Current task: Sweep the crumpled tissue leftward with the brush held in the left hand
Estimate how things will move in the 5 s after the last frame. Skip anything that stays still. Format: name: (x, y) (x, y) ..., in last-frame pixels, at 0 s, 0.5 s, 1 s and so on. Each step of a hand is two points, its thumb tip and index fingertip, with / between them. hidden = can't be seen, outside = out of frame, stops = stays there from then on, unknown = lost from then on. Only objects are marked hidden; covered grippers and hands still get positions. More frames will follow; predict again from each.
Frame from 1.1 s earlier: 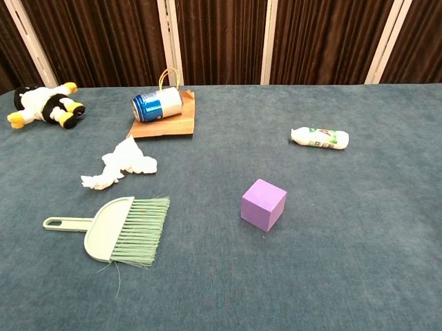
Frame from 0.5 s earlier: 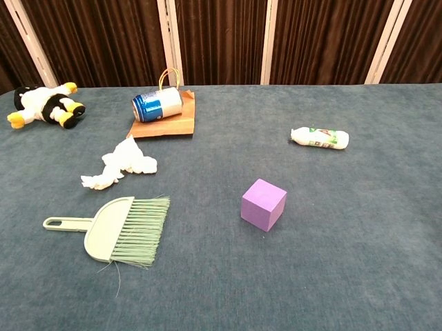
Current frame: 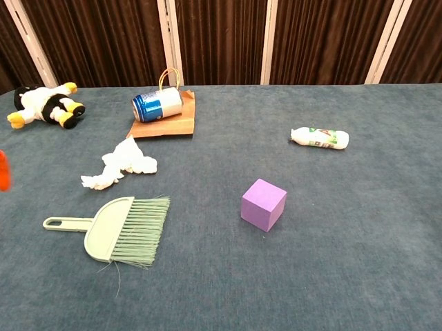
light green hand brush: (117, 230) (117, 230) (117, 230) (117, 231) (117, 231) (116, 232) (128, 187) (165, 139) (163, 170) (60, 136) (69, 123)
small crumpled white tissue: (101, 179) (101, 179) (101, 179) (101, 179) (101, 179) (101, 179) (101, 179) (101, 179) (101, 179) (83, 176) (72, 173)
large crumpled white tissue: (124, 155) (124, 155) (124, 155) (124, 155) (124, 155) (124, 155) (124, 155) (124, 155) (124, 155) (117, 158) (113, 162)
left robot hand: (0, 208)/(5, 189) (83, 232)/(92, 215) (87, 228)/(95, 212) (78, 232)/(90, 215) (73, 237)/(84, 218) (75, 237)/(82, 221) (85, 175)/(93, 160) (124, 125)/(130, 112) (127, 159)/(132, 147) outside (65, 119)/(71, 105)

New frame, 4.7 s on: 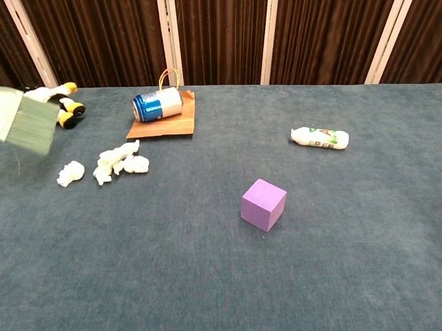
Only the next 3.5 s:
light green hand brush: (15, 117) (106, 127) (115, 158) (40, 116) (76, 125) (133, 156) (72, 138) (3, 110)
small crumpled white tissue: (71, 173) (72, 173) (72, 173) (56, 149) (50, 140) hidden hidden (50, 140)
large crumpled white tissue: (113, 161) (113, 162) (112, 162) (67, 159) (50, 157) stops
small white tissue wad: (136, 164) (136, 164) hidden (139, 160) (139, 160) hidden hidden (61, 160)
left robot hand: outside (65, 119)/(71, 105) (79, 151)/(82, 140) outside (84, 134)/(87, 122) (97, 150)/(100, 138) outside outside

